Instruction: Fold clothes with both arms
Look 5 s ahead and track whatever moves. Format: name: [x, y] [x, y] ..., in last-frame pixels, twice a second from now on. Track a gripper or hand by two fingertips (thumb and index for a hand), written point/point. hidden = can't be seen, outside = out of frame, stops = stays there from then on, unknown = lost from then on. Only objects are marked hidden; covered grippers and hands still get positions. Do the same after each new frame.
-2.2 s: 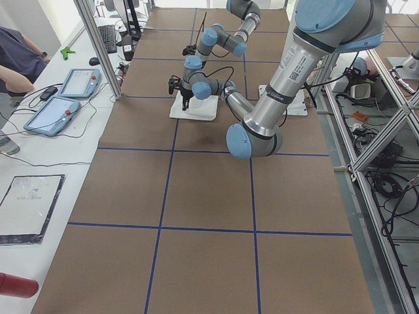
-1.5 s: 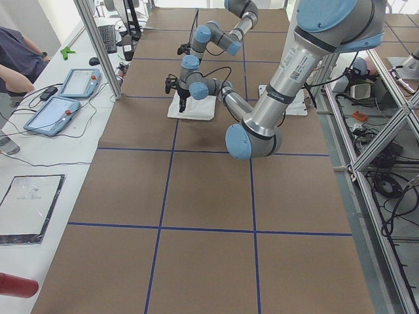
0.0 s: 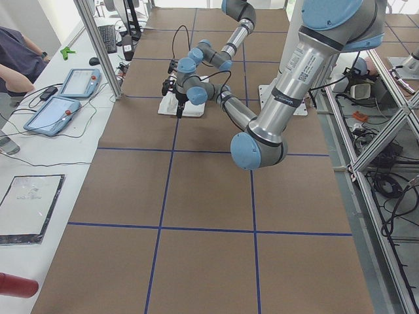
person's hand: outside outside outside outside outside outside outside [31, 33]/[37, 37] [44, 40]/[50, 44] [57, 48]/[64, 50] [67, 54]/[74, 56]
robot's left gripper: [179, 118]/[183, 105] [180, 118]/[183, 106] [182, 119]/[184, 107] [178, 115]/[179, 104] [169, 117]/[169, 106] [145, 119]/[142, 107] [146, 116]/[146, 103] [151, 119]/[152, 106] stops
robot's right gripper: [176, 93]/[179, 83] [162, 84]/[165, 74] [159, 78]/[162, 69] [162, 74]/[164, 65] [163, 74]/[165, 65] [165, 74]/[167, 65] [169, 80]/[171, 71] [170, 87]/[173, 77] [173, 88]/[174, 81] [169, 81]/[169, 80] [165, 77]/[165, 77]

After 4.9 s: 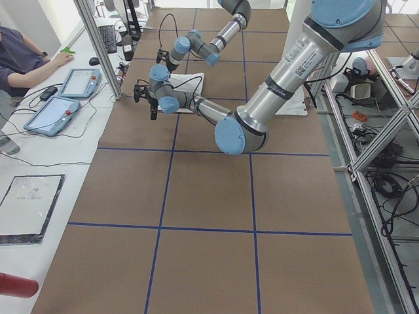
robot's left gripper: [153, 119]/[153, 105] [155, 119]/[156, 106] [162, 119]/[166, 106] [155, 132]/[166, 120] [158, 180]/[171, 164] [184, 219]/[191, 197] [195, 223]/[200, 200] stops
robot's right gripper: [166, 77]/[166, 77] [164, 79]/[165, 73] [164, 63]/[165, 54] [175, 30]/[173, 22] [196, 10]/[193, 4] [208, 8]/[206, 2] [211, 9]/[209, 3] [213, 7]/[211, 2] stops

